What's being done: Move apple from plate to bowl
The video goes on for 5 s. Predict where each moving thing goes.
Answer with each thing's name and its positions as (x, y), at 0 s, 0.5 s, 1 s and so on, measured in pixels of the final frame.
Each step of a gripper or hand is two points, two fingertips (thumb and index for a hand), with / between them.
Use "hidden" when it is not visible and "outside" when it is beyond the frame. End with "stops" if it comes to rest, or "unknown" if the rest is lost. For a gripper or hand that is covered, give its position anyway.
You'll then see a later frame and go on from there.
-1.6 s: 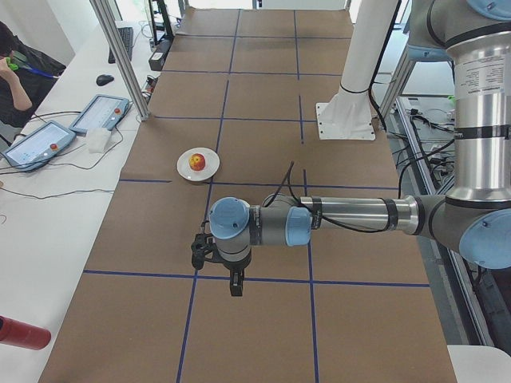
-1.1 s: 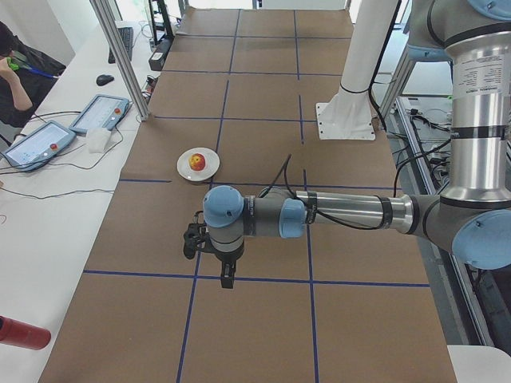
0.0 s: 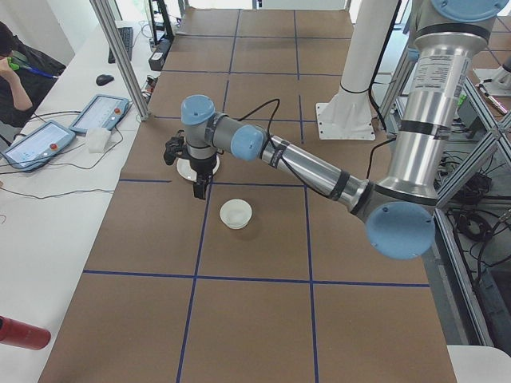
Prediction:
red-yellow apple: hidden hidden (197, 162) (197, 162) (197, 162) (197, 162) (205, 166) (214, 170) (223, 176) (237, 203) (238, 207)
human hand: (10, 61)/(7, 58) (10, 61)/(8, 58) (11, 62)/(9, 59) (13, 62)/(11, 59) (15, 62)/(13, 60) (17, 63)/(15, 61) (19, 64)/(16, 61) (21, 65)/(18, 62) stops
robot's left gripper: (204, 194)/(211, 173) (197, 174)/(202, 157) (193, 162)/(195, 147) (192, 164)/(193, 149) (194, 167)/(196, 152) (200, 172)/(201, 157) (196, 172)/(198, 160) (194, 165)/(195, 152) (223, 186)/(225, 172) (239, 214)/(239, 200) (241, 219)/(241, 204)

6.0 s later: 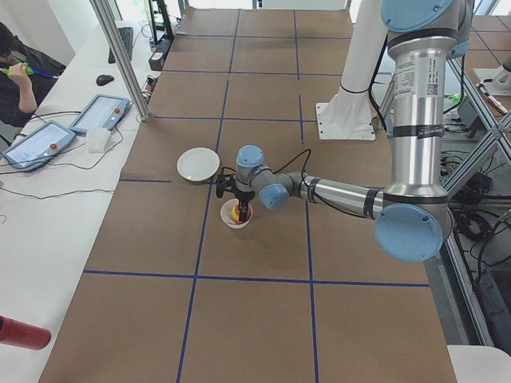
robot's left gripper: (241, 220)/(242, 201) (229, 207)/(234, 188) (214, 211)/(226, 191) (223, 262)/(233, 235) (238, 287)/(245, 257) stops

